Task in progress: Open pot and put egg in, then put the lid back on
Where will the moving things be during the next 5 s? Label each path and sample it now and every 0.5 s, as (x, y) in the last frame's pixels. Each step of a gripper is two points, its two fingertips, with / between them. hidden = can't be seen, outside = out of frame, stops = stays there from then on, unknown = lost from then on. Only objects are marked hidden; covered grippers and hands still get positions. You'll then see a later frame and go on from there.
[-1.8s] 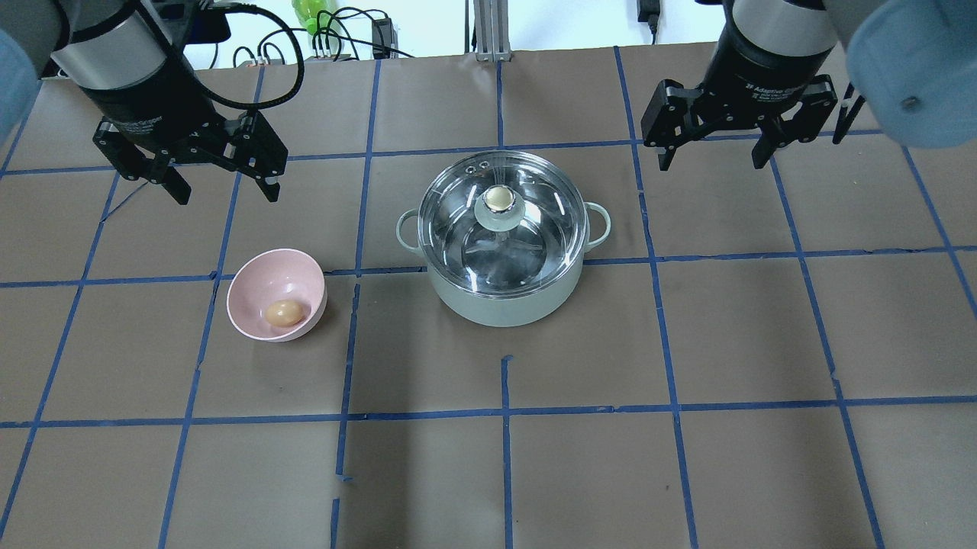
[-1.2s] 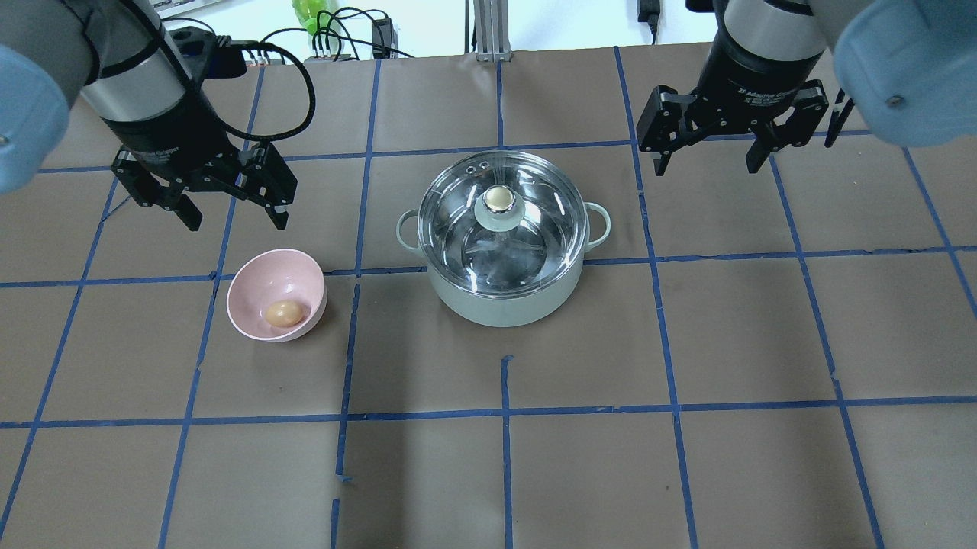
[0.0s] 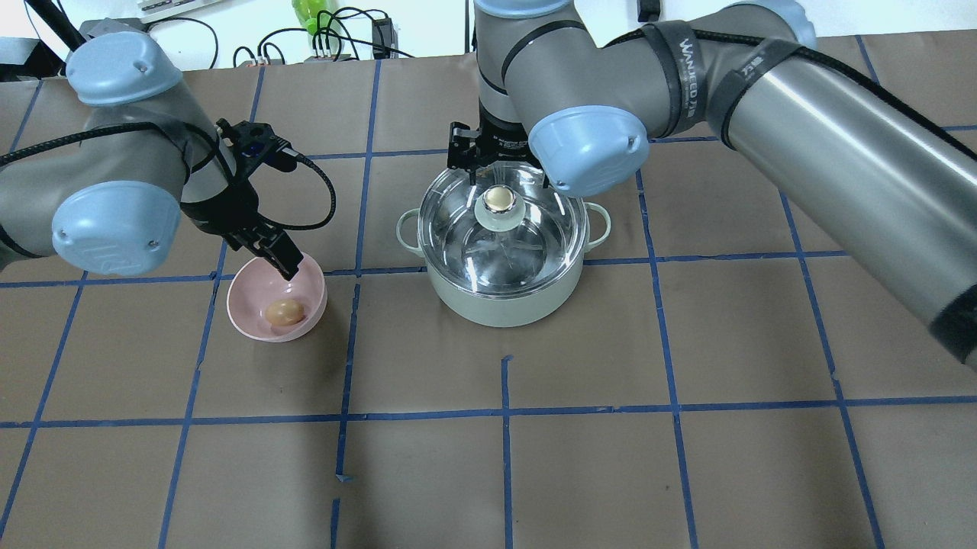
glass pot lid: (502, 223) (502, 223) (502, 223) (502, 222) (503, 220) (511, 206) (592, 184) (657, 179) (697, 185) (722, 189) (724, 188)
robot's left gripper: (234, 239)/(283, 266) (238, 249)/(278, 284) (237, 223)/(277, 256) (233, 193)/(278, 223) (262, 211)/(306, 242) (261, 235)/(298, 270) (252, 271)/(282, 307) (254, 274)/(280, 313) (260, 270)/(281, 312) (267, 271)/(280, 317) (272, 265)/(279, 312)
robot's right gripper: (469, 180)/(534, 185) (463, 203)/(525, 207) (464, 203)/(520, 207) (472, 206)/(510, 208) (475, 205)/(508, 207) (478, 186)/(513, 188) (550, 156)/(589, 157) (678, 159)/(721, 158) (695, 169)/(738, 168) stops

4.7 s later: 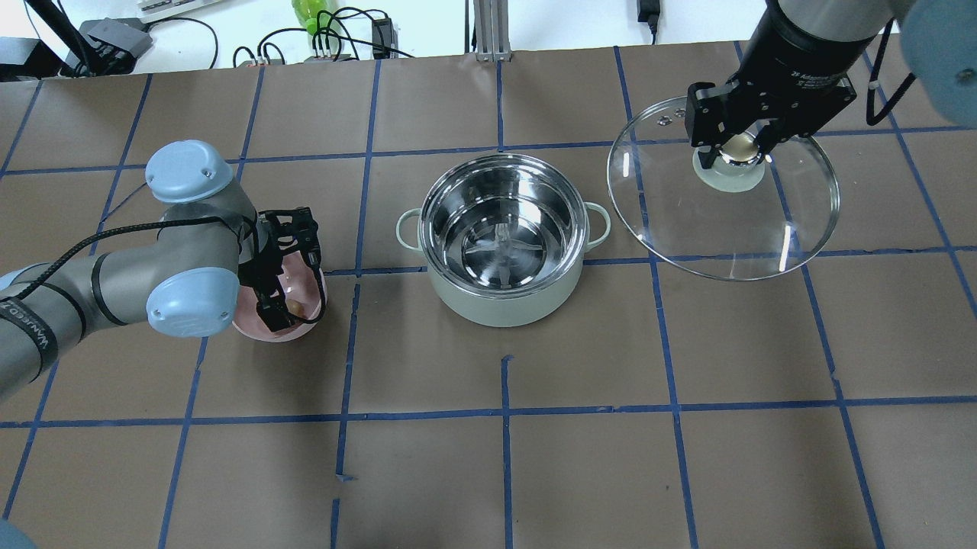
brown egg: (287, 310) (290, 310) (290, 310) (290, 310) (290, 307) (289, 303) (289, 303) (277, 292) (280, 269) (317, 240) (382, 217)
robot's left gripper: (268, 267)/(279, 314) (273, 266)/(280, 313) (273, 266)/(280, 314) (272, 269)/(278, 314) (273, 277)/(279, 311) (274, 284)/(279, 307) (274, 284)/(279, 306) (271, 277)/(278, 299) (263, 253)/(278, 272) (306, 207)/(329, 222) (377, 177)/(404, 188)

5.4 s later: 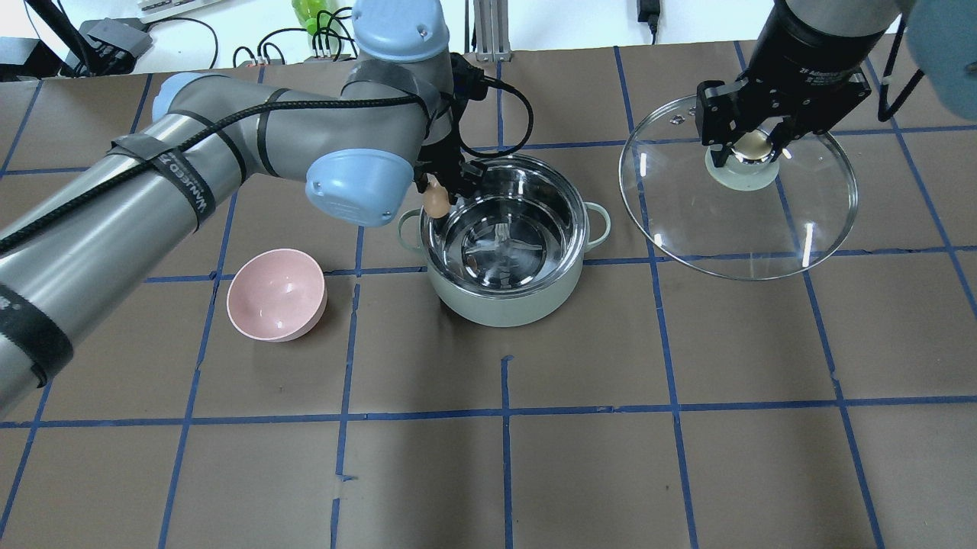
glass pot lid: (739, 186) (734, 188) (731, 188) (709, 181) (644, 178) (549, 189) (508, 195) (496, 205) (496, 213) stops
brown egg: (437, 198) (449, 223) (463, 227) (480, 209) (484, 206) (483, 207) (482, 207) (482, 207) (482, 207) hidden hidden
robot's left gripper: (419, 183)/(446, 193) (429, 206)/(456, 216) (423, 195)/(458, 208) (352, 150)/(408, 157) (235, 169)/(312, 174) (200, 185)/(284, 189) (188, 189)/(273, 191) (152, 176)/(236, 169) (151, 175)/(235, 167) (160, 174)/(243, 169) (175, 176)/(258, 171)
robot's right gripper: (708, 169)/(752, 167) (702, 171)/(747, 169) (702, 171)/(746, 170) (695, 163)/(739, 162) (598, 150)/(639, 151) (507, 166)/(545, 170) (484, 171)/(520, 180) (467, 181)/(501, 190) (467, 191)/(500, 199) (469, 195)/(502, 201) (472, 199)/(505, 204)

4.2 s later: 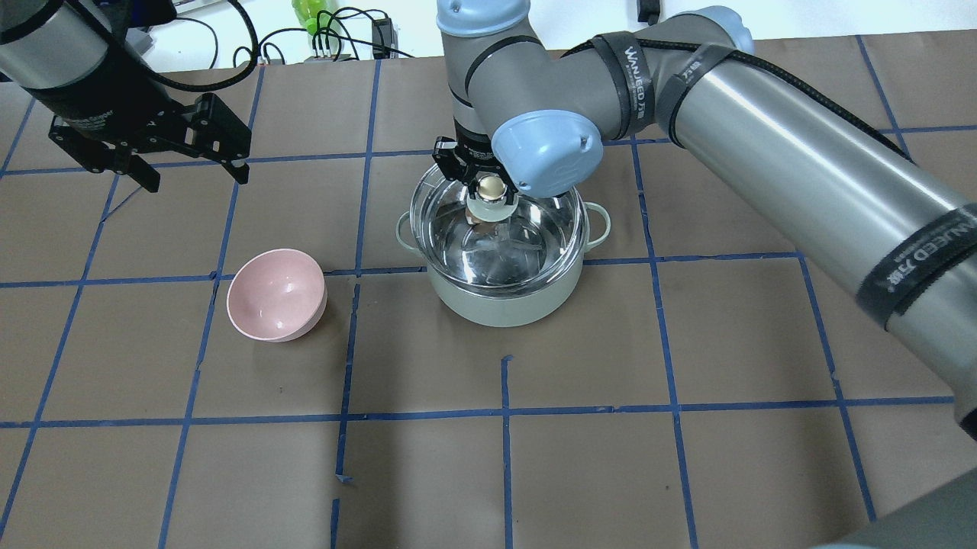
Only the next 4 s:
robot's left gripper: (154, 175)/(238, 168) (166, 175)/(248, 170) (176, 175)/(259, 171) (177, 173)/(259, 169) (178, 174)/(260, 170) (178, 174)/(260, 170) (175, 174)/(258, 171) (172, 172)/(255, 169) (165, 177)/(248, 173)
robot's right gripper: (468, 194)/(501, 200) (470, 196)/(503, 202) (471, 200)/(504, 205) (471, 205)/(504, 210) (471, 206)/(505, 211) (465, 200)/(515, 206) (503, 161)/(575, 171) (665, 153)/(750, 156) (683, 152)/(768, 156)

